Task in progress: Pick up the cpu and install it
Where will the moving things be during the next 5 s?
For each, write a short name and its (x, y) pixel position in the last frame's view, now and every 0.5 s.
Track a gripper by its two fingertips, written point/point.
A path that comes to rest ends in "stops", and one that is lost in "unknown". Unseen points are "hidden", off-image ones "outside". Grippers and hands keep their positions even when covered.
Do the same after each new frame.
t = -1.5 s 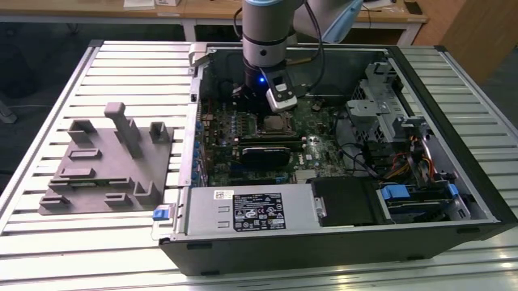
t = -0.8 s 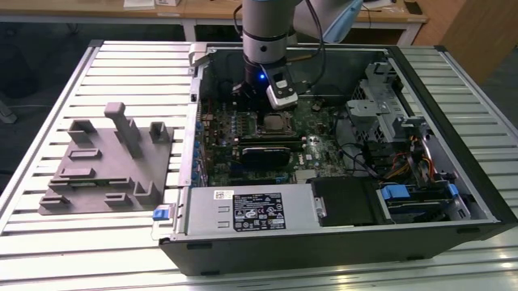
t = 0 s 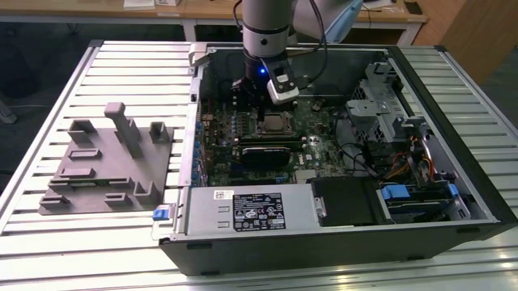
gripper: (262, 121)/(261, 121) (263, 121)/(263, 121) (271, 121)/(270, 121) (274, 121)/(274, 121) (275, 118)/(274, 118) (275, 117)/(275, 117) (275, 117)/(275, 117) (275, 117)/(275, 117) (272, 117)/(272, 117) (267, 117)/(266, 117) (260, 117)/(260, 117)

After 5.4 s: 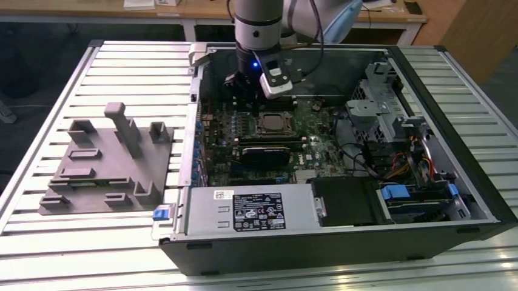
gripper: (256, 118)/(256, 118) (252, 117)/(252, 117) (251, 114)/(251, 114) (251, 112)/(251, 112) (251, 109)/(251, 109) (249, 107)/(249, 107) (249, 104)/(248, 104) (249, 100)/(248, 100) (248, 97)/(248, 97) stops

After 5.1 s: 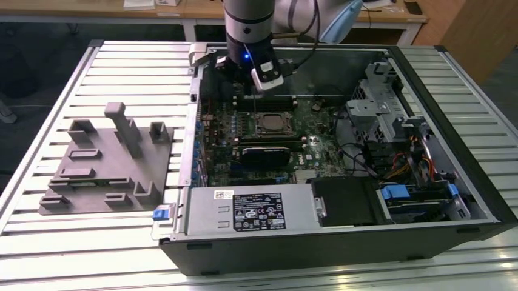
thin metal CPU socket lever: (254, 102) (262, 104) (270, 106) stops
gripper: (248, 95)/(248, 95) (256, 95)/(255, 95) (267, 94)/(267, 94) (267, 95)/(267, 95) (272, 97)/(272, 97) (273, 99)/(273, 99) (273, 101)/(273, 101) (274, 103)/(274, 103) (276, 104)/(276, 104) stops

